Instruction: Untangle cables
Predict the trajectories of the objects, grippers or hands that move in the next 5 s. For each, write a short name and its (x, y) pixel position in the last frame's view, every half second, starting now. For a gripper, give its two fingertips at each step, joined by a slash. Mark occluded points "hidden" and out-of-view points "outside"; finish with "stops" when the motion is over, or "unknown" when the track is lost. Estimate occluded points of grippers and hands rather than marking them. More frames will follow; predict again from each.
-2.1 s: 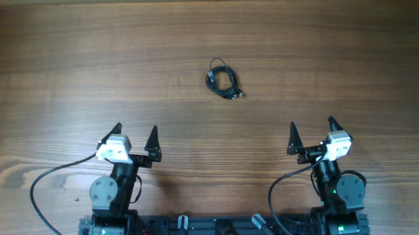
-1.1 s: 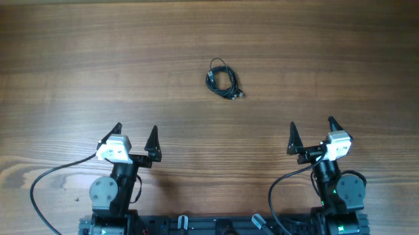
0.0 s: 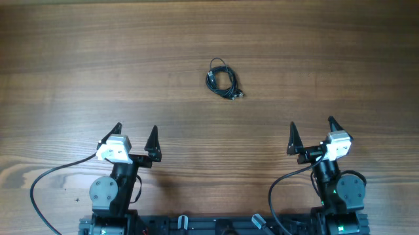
tangled black cables: (223, 81) (223, 81) (223, 81) (223, 81) (223, 81) (223, 81) (223, 81) (223, 81) (223, 81) (223, 81) (211, 89)
robot's left gripper: (121, 123)/(155, 126) (123, 124)/(155, 126) (128, 129)/(158, 128) (127, 113)/(158, 108) (135, 119)/(165, 111) (135, 116)/(165, 107) (133, 118)/(163, 109) stops
robot's right gripper: (292, 123)/(328, 118) (293, 122)/(326, 119) (289, 122)/(320, 121) (286, 112)/(318, 114) (288, 110)/(322, 113) (278, 101)/(310, 103) (247, 69)/(278, 66) (234, 74)/(252, 77) (232, 79)/(245, 82) (227, 82)/(239, 85) (228, 91)/(229, 92)

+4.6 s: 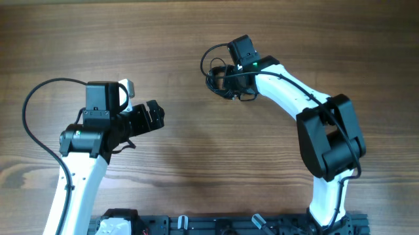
tangled black cables: (223, 81) (209, 90) (198, 96) (193, 97) (193, 99) (193, 99) (194, 100) (197, 105) (215, 116) (209, 111) (199, 110)
robot's left gripper: (133, 121)/(163, 112) (133, 120)/(163, 111) (161, 124)/(178, 110) (181, 118)/(194, 102) (180, 113)/(187, 104) (179, 114)/(184, 108) (183, 117)/(190, 110) (186, 117)/(186, 117) (175, 124)/(176, 124) (166, 104)/(173, 98) (184, 131)/(194, 120)
robot's right gripper: (227, 82)/(239, 85) (225, 94)/(226, 94) (206, 97)/(207, 97) (203, 99)/(204, 99) (203, 101)/(204, 101) (203, 101)/(203, 101) (203, 101)/(203, 101) (203, 104)/(203, 104) (233, 122)/(234, 123) (230, 115)/(230, 115) (209, 110)/(209, 111)

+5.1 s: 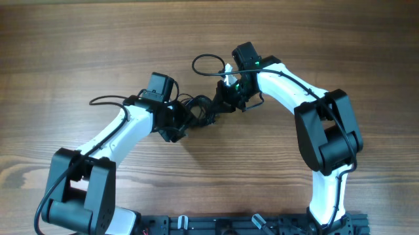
tangled black cables: (198, 110) (198, 110) (198, 111) (201, 115) (212, 118) (227, 85) (200, 108) (194, 109) stops
robot's left gripper: (187, 133)/(197, 122) (191, 125)/(197, 116) (195, 127)/(198, 122) (187, 125)/(187, 125) (161, 119)/(161, 119) (157, 111)/(157, 111) (158, 112)/(158, 112) (158, 113)/(163, 107) (179, 124)/(184, 119) stops
robot's right gripper: (209, 110)/(209, 111) (209, 111)/(209, 111) (209, 111)/(209, 111) (213, 116)/(213, 116) (235, 123)/(235, 123) (240, 85)/(240, 85) (205, 98)/(224, 93) (225, 89)/(243, 89) (213, 93)/(225, 93) (204, 96)/(216, 96) (202, 100)/(211, 100)

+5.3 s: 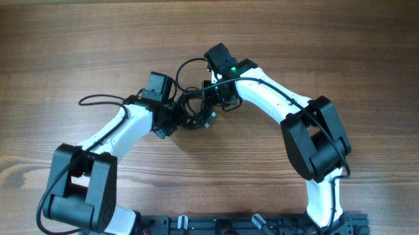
tangled black cables: (195, 109) (196, 109) (196, 109) (198, 114) (201, 116) (203, 114) (205, 112) (207, 111) (208, 111) stops
robot's left gripper: (178, 125)/(181, 120) (172, 127)/(180, 115) (175, 123)/(183, 111) (185, 120)/(185, 120) (159, 116)/(159, 116) (159, 117)/(159, 117) (162, 118)/(175, 101) (198, 112)/(212, 106) (196, 105)/(214, 103) (197, 100)/(218, 102) (212, 109)/(224, 111)
robot's right gripper: (204, 102)/(212, 102) (211, 108)/(211, 108) (213, 110)/(213, 110) (215, 112)/(216, 112) (237, 107)/(238, 107) (220, 90)/(220, 90) (213, 93)/(213, 93) (210, 85)/(211, 85) stops

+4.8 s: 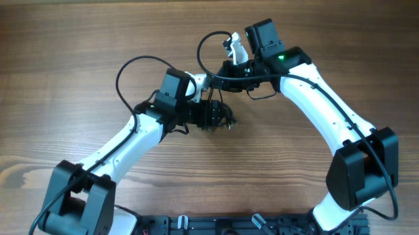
tangled black cables: (211, 112) (210, 113) (201, 105) (190, 95) (183, 94) (179, 94) (183, 95) (184, 103) (181, 113) (179, 110) (190, 117)
robot's left gripper: (207, 110)/(226, 113) (218, 110)/(218, 110) (205, 90)/(205, 90) (204, 77)/(205, 77) (197, 79)/(197, 79) (182, 66)/(182, 66) (184, 68)/(184, 68) (184, 67)/(184, 67) (141, 106)/(141, 106) (124, 97)/(124, 96) (149, 117)/(169, 98)
robot's right gripper: (211, 84)/(211, 85) (212, 84)/(213, 84) (231, 82)/(248, 87) (215, 116)/(232, 117) (199, 111)/(215, 117) (195, 100)/(210, 114) (191, 83)/(202, 102) (202, 96)/(202, 97) (241, 107)/(241, 107) (238, 96)/(239, 96) (222, 97)/(223, 97)

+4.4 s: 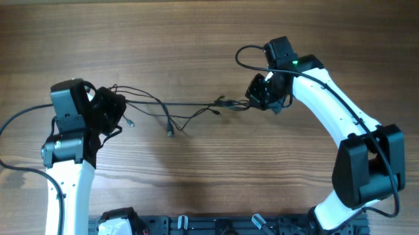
tangled black cables: (175, 108) (187, 116) (199, 123) (211, 130) (183, 105) (156, 93) (156, 93) (156, 93) (156, 93) (156, 93) (160, 94)
robot's left gripper: (122, 97)/(122, 97) (145, 114)/(162, 96) (152, 110)/(166, 101) (156, 113)/(164, 107) (172, 96)/(172, 96) (145, 69)/(168, 52) (169, 103)/(193, 94) (179, 97)/(199, 93) (180, 100)/(200, 97) (192, 104)/(192, 103) (197, 102)/(197, 102)
robot's right gripper: (249, 103)/(250, 103) (223, 96)/(223, 96) (255, 116)/(259, 117) (263, 119)/(281, 120) (261, 118)/(279, 120) stops

